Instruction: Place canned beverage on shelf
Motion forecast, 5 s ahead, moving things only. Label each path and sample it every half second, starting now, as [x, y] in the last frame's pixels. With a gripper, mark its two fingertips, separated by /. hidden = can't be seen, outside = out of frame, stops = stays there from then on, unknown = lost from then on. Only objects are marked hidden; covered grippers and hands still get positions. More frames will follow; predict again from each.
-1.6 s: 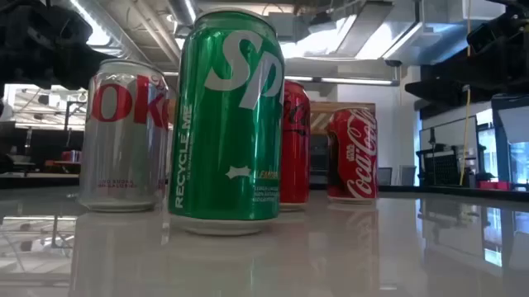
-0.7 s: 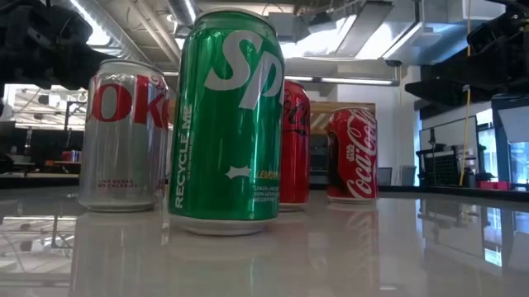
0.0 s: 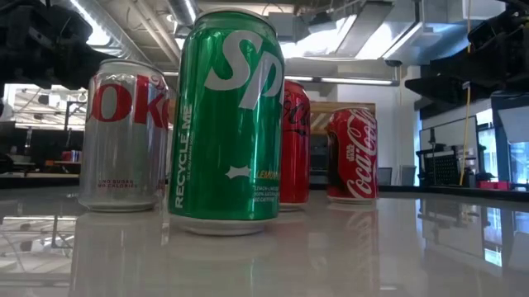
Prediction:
robot's right gripper: [425, 72]/[403, 88] [445, 32]/[410, 56] outside/[432, 42] outside outside outside/[356, 21] [353, 68]/[338, 88] [354, 109]/[338, 123] [364, 128]/[341, 133] stops

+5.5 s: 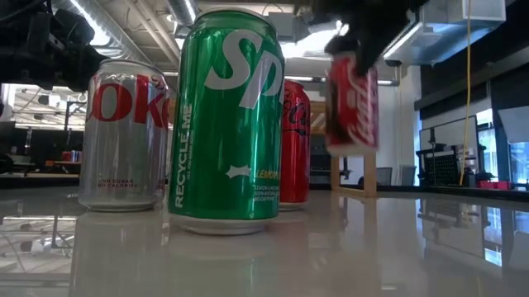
red Coca-Cola can with white lettering: [352, 104] [337, 39] [325, 42] [313, 70] [304, 88] [302, 88] [301, 89] [299, 90] [296, 92] stops
robot's left gripper: [149, 72]/[149, 72] [149, 72]/[149, 72] [149, 72]/[149, 72] [149, 72]/[149, 72] [149, 72]/[149, 72] [149, 73]/[149, 73] [149, 73]/[149, 73] [149, 73]/[149, 73] [149, 73]/[149, 73] [149, 73]/[149, 73] [148, 42]/[148, 42]
robot's right gripper: [358, 77]/[340, 89] [345, 2]/[332, 23] [335, 30]/[332, 41] [316, 54]/[317, 63] [304, 72]/[305, 76] [305, 71]/[307, 77] [304, 74]/[305, 79] [302, 74]/[304, 79] [301, 75]/[305, 79] [309, 51]/[313, 54] outside/[334, 11]

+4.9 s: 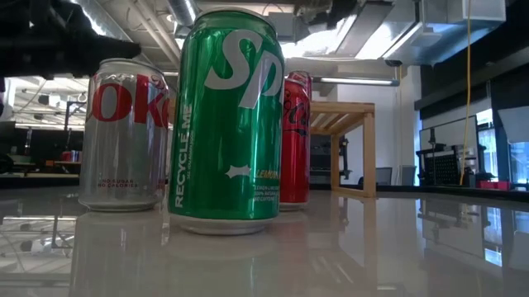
robot's left gripper: [149, 49]/[149, 49] [150, 28]/[148, 23] [179, 4]/outside outside outside [228, 29]/[230, 3] [187, 44]/[188, 14] [132, 65]/[141, 43] [140, 71]/[153, 53] [140, 71]/[153, 52] [141, 79]/[159, 62]
robot's right gripper: [336, 14]/[332, 28] outside outside/[369, 4] [389, 7]/[363, 40] stops

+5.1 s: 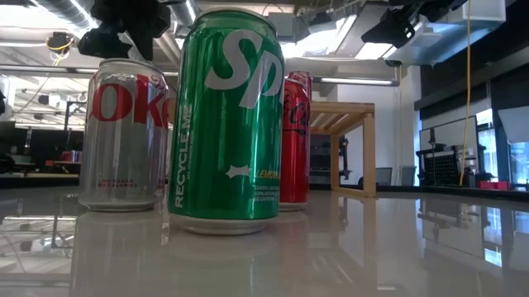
robot's left gripper: [141, 79]/[158, 62] [138, 78]/[157, 58] [135, 86]/[162, 59] [139, 86]/[164, 57] [135, 100]/[157, 78] [136, 117]/[157, 107] [128, 124]/[146, 120] [130, 124]/[146, 120] [131, 123]/[144, 120] [127, 115]/[140, 107] [145, 70]/[160, 53]

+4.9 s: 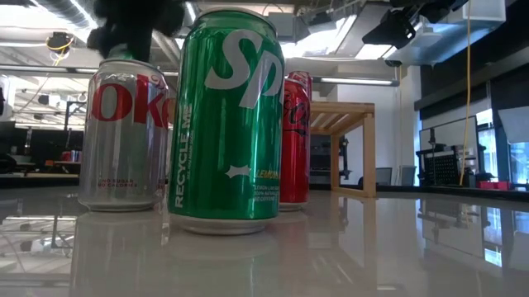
green Sprite can: [135, 95] [179, 40] [203, 3] hidden hidden hidden hidden hidden hidden hidden hidden
robot's left gripper: [137, 85]/[152, 69] [173, 33]/[190, 12] [200, 13]/outside [221, 30]/[235, 13] [215, 44]/[229, 31] [217, 67]/[231, 57] [212, 70]/[227, 62] [213, 69]/[227, 62] [219, 68]/[232, 60] [224, 67]/[227, 61] [225, 67]/[225, 62]

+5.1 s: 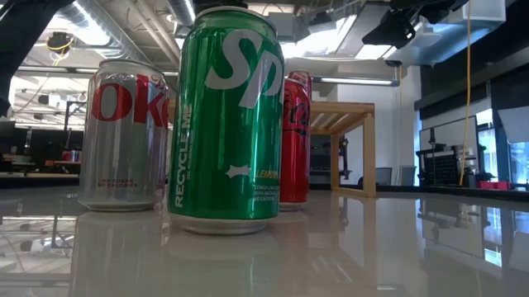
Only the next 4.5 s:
robot's left gripper: [225, 67]/[225, 62] [225, 67]/[224, 62] [225, 67]/[224, 62] [225, 67]/[224, 62] [226, 67]/[226, 62] [225, 66]/[227, 66] [223, 67]/[224, 67] [229, 66]/[231, 68] [234, 62]/[236, 65] [238, 41]/[241, 44]

